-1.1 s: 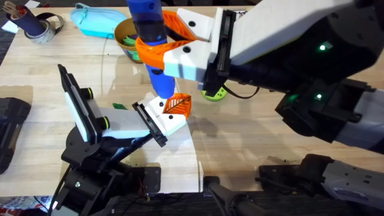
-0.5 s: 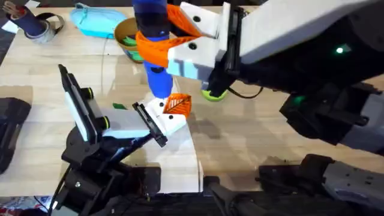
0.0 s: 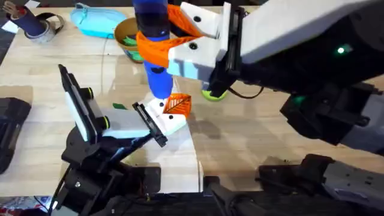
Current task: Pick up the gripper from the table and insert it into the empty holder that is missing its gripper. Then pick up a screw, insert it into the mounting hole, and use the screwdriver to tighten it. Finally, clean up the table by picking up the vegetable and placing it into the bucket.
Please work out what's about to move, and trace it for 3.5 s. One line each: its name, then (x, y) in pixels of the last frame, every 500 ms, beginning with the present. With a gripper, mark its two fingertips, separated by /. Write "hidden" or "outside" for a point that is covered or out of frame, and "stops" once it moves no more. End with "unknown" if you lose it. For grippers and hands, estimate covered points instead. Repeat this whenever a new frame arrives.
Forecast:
blue electric screwdriver: (155, 41) (154, 42) (152, 43) (149, 46) (148, 41) (148, 33) (206, 25) (250, 64)
robot's right gripper: (140, 29)/(140, 28) (139, 29)/(139, 28) (137, 33)/(137, 32) (135, 36)/(135, 35) (134, 35)/(134, 34) (133, 17)/(134, 16) (202, 4)/(202, 4) (243, 55)/(243, 55)

